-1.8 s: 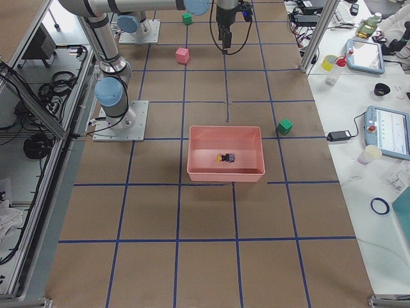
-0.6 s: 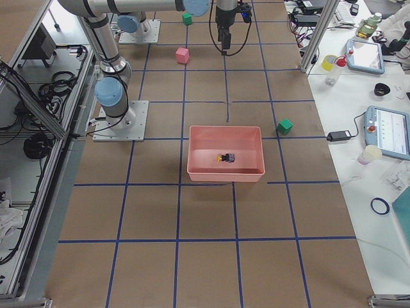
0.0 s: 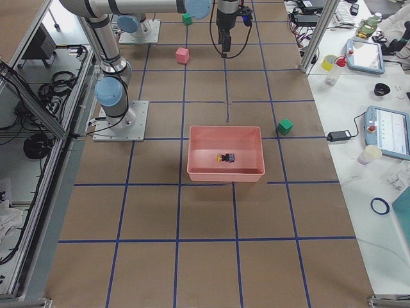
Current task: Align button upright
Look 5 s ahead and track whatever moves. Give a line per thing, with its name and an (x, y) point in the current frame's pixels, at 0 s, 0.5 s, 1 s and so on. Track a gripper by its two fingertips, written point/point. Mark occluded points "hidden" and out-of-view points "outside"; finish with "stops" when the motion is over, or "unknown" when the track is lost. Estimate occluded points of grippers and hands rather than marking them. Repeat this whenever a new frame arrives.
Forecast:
black push button with yellow cap: (226, 158) (226, 158) (226, 158) (226, 158) (226, 158) (226, 158) (226, 158) (226, 158) (226, 158) (230, 155) (234, 152)
robot's right gripper: (221, 45)/(224, 57) (221, 46)/(224, 58) (224, 55)/(225, 69) (231, 96)/(231, 111) (227, 123)/(226, 137) (224, 131)/(223, 145) (223, 140)/(222, 154) (219, 147)/(218, 162) (218, 149)/(217, 163) (218, 154)/(218, 161) (226, 150)/(225, 157)

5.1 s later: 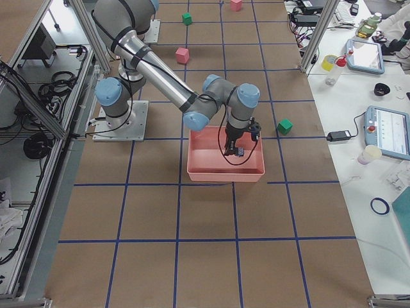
black push button with yellow cap: (235, 151) (242, 122) (249, 93) (253, 70) (249, 66) (245, 63) (243, 63) stops
robot's left gripper: outside outside outside outside outside outside outside outside outside outside outside/(230, 3)
robot's right gripper: (227, 148)/(226, 155) (236, 123)/(236, 129) (244, 86)/(247, 91) (244, 68)/(247, 72) (239, 62)/(241, 67) (237, 61)/(238, 65) (236, 63)/(237, 67) (234, 61)/(236, 67) (233, 53)/(237, 63) (231, 52)/(236, 62) (225, 52)/(231, 63)

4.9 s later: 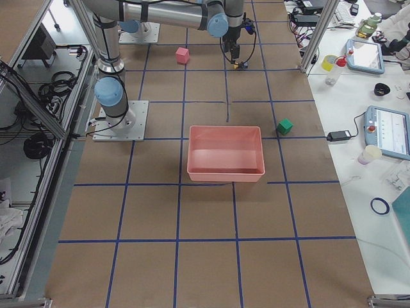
robot's left gripper: outside/(229, 1) (231, 11)/(235, 19) (233, 26)/(237, 35) (232, 42)/(235, 50) (229, 56)/(231, 64) (231, 59)/(231, 68) (234, 60)/(235, 69) (235, 61)/(236, 69) (236, 62)/(237, 70) (237, 62)/(238, 69) (240, 61)/(240, 65)
robot's right gripper: (227, 53)/(233, 64) (218, 46)/(224, 57) (223, 41)/(229, 52) (226, 37)/(231, 49) (225, 37)/(230, 48) (222, 40)/(226, 52) (221, 40)/(223, 52) stops

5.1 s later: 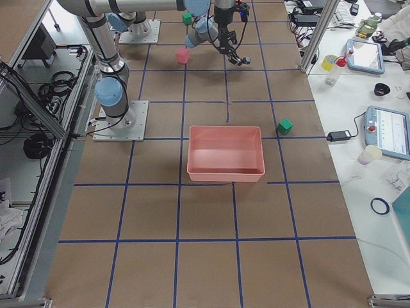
black push button with yellow cap: (243, 61) (238, 60) (232, 59) (227, 59) (227, 62) (226, 65) stops
robot's left gripper: (240, 60)/(241, 64) (239, 53)/(240, 57) (227, 53)/(231, 55) (225, 58)/(231, 59) (225, 61)/(232, 62) (224, 62)/(230, 63) (222, 55)/(236, 58) (227, 37)/(239, 40) (224, 9)/(228, 16) outside outside

